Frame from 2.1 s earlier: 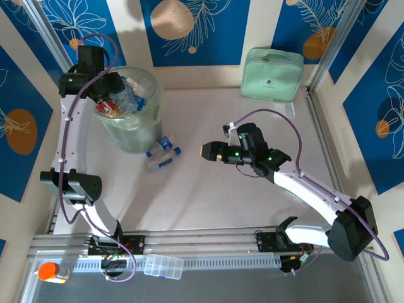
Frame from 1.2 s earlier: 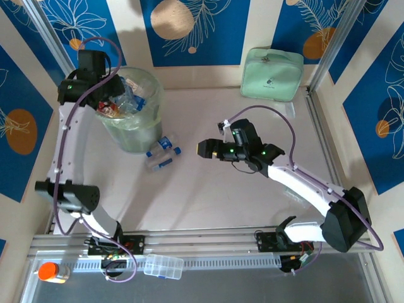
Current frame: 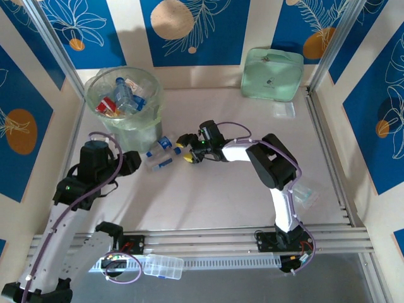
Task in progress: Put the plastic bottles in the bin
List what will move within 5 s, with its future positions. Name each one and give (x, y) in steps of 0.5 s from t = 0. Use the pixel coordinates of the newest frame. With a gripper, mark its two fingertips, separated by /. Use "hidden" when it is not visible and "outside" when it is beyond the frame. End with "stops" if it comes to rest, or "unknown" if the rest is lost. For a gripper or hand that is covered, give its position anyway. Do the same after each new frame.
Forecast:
clear bottle with narrow blue label: (162, 160) (162, 160) (162, 160) (164, 162) (169, 165) (175, 165) (179, 167) (182, 169) (180, 169) (178, 167) (167, 153)
robot's left gripper: (126, 159)/(137, 156) (130, 159)/(141, 156) (137, 165)/(146, 161) (142, 172)/(153, 166) (143, 165)/(157, 162) (149, 163)/(166, 167) (167, 164)/(180, 167) (179, 167)/(186, 169) (180, 167)/(186, 170) (179, 166)/(184, 168) (169, 155)/(175, 157)
robot's right gripper: (177, 145)/(185, 155) (175, 144)/(180, 152) (176, 147)/(178, 152) (178, 151)/(180, 155) (181, 147)/(183, 150) (188, 143)/(190, 144) (189, 141)/(191, 142) (189, 143)/(190, 144) (187, 145)/(188, 145) (185, 145)/(190, 147) (199, 135)/(209, 137)

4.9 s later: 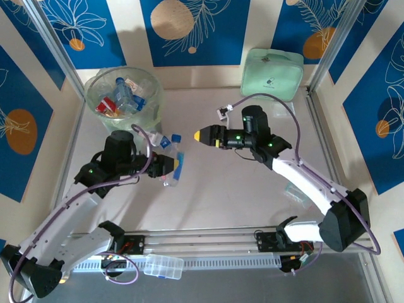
clear bottle with narrow blue label: (173, 161) (145, 123) (120, 83) (132, 79) (136, 84) (137, 86) (135, 85) (132, 87) stops
robot's left gripper: (172, 160)/(178, 162) (144, 124)/(153, 125) (113, 85)/(122, 81) (135, 71)/(143, 68) (131, 75)/(139, 71) (130, 85)/(145, 77) (120, 80)/(136, 72) (121, 82)/(137, 76) (122, 84)/(134, 79) (120, 83)/(133, 77) (117, 82)/(132, 75)
robot's right gripper: (195, 137)/(204, 138) (206, 133)/(219, 135) (206, 137)/(219, 138) (205, 141)/(218, 143) (204, 141)/(218, 143) (204, 142)/(218, 144) (204, 142)/(218, 144) (204, 143)/(218, 145) (203, 143)/(217, 145) (200, 141)/(213, 143) (196, 135)/(210, 136)

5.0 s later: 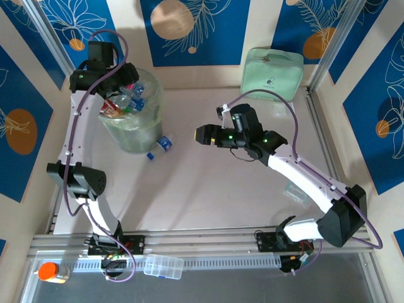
clear bottle with wide blue label: (162, 145) (162, 145) (162, 145) (163, 145) (169, 147) (174, 150) (182, 152) (185, 156) (182, 160) (177, 153) (142, 91)
robot's left gripper: (117, 82)/(132, 75) (115, 103)/(131, 98) (130, 147)/(143, 145) (122, 145)/(136, 144) (121, 146)/(136, 144) (125, 150)/(141, 149) (132, 153)/(152, 152) (162, 160)/(178, 159) (173, 161)/(187, 163) (177, 159)/(185, 161) (150, 101)/(159, 101)
robot's right gripper: (196, 135)/(210, 136) (188, 131)/(199, 139) (169, 130)/(180, 142) (162, 132)/(172, 142) (162, 134)/(169, 140) (170, 137)/(176, 144) (181, 137)/(186, 143) (185, 140)/(191, 146) (179, 146)/(184, 150) (177, 146)/(184, 152) (195, 125)/(204, 131)

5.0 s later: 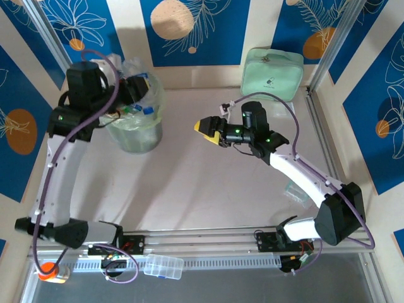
clear bottle with narrow blue label: (133, 85) (133, 85) (133, 85) (133, 85) (133, 85) (133, 85) (133, 84) (133, 84) (135, 79) (139, 74) (140, 73)
clear bottle with wide blue label: (139, 85) (116, 73) (115, 81) (117, 83) (117, 86) (118, 89) (122, 97) (122, 97) (124, 96) stops
robot's left gripper: (137, 87)/(146, 84) (112, 76)/(118, 67) (111, 82)/(116, 71) (112, 87)/(118, 73) (111, 90)/(117, 74) (108, 91)/(115, 73) (89, 83)/(102, 69) (95, 79)/(107, 71) (98, 84)/(111, 78) (87, 72)/(111, 63) (124, 129)/(148, 134)
robot's right gripper: (196, 128)/(205, 134) (191, 146)/(203, 153) (190, 152)/(202, 158) (189, 152)/(202, 158) (189, 152)/(201, 158) (189, 152)/(202, 158) (189, 153)/(201, 159) (188, 154)/(202, 159) (194, 150)/(207, 155) (196, 140)/(211, 142) (207, 139)/(227, 127)

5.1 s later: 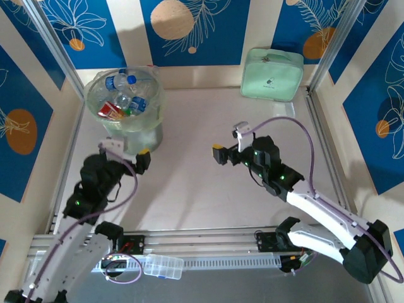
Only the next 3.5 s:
clear bottle with narrow blue label: (140, 73) (140, 73) (140, 72) (140, 68) stops
robot's left gripper: (122, 143)/(146, 148) (105, 158)/(130, 157) (106, 161)/(128, 156) (121, 142)/(143, 143) (119, 144)/(141, 145) stops
robot's right gripper: (216, 144)/(237, 133) (247, 141)/(269, 138) (256, 142)/(276, 142) stops

